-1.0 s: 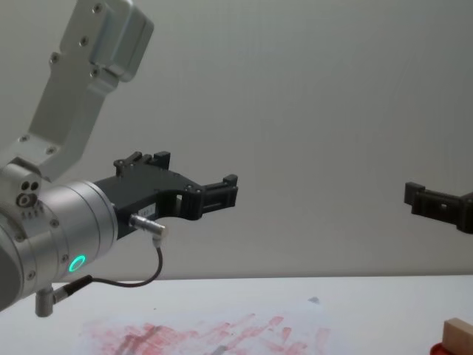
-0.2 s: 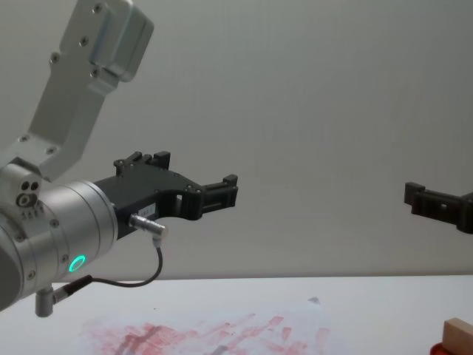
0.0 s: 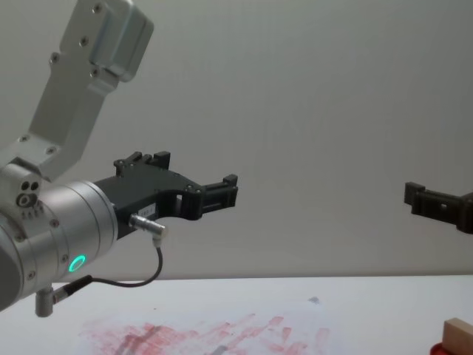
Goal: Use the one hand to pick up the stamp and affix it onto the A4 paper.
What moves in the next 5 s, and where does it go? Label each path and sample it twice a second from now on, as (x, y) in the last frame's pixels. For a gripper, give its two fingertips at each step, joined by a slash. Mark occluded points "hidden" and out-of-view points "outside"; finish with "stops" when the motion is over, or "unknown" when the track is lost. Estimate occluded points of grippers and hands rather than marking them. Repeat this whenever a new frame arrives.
wooden stamp: (460, 340) (460, 340) (460, 340) (460, 340) (460, 340) (460, 340) (460, 340) (454, 338) (423, 284) (368, 291) (325, 318)
right gripper: (410, 193)/(472, 177) (414, 200)/(472, 183) outside outside outside (428, 347)/(472, 325) (430, 344)/(472, 329) (433, 338)/(447, 331) (401, 282)/(416, 276) (347, 291)/(362, 284) (305, 320)/(320, 313)

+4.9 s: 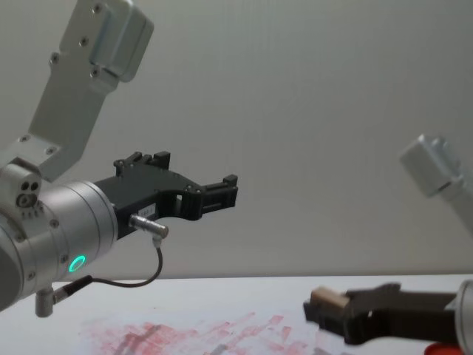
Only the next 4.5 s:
wooden stamp: (329, 309) (308, 354) (303, 343) (345, 280) (424, 257) (471, 285) (470, 306) (468, 328) (466, 340) (465, 344)
ink-stained white paper: (208, 339) (204, 339) (198, 338) stops
right gripper: (309, 311)/(324, 303) (288, 354)/(305, 351) (284, 348)/(299, 339) (324, 280)/(340, 274) (404, 257)/(419, 251) (460, 288)/(472, 282) (456, 309)/(469, 303) (452, 330)/(466, 323) (440, 340)/(466, 328) (429, 342)/(468, 324)

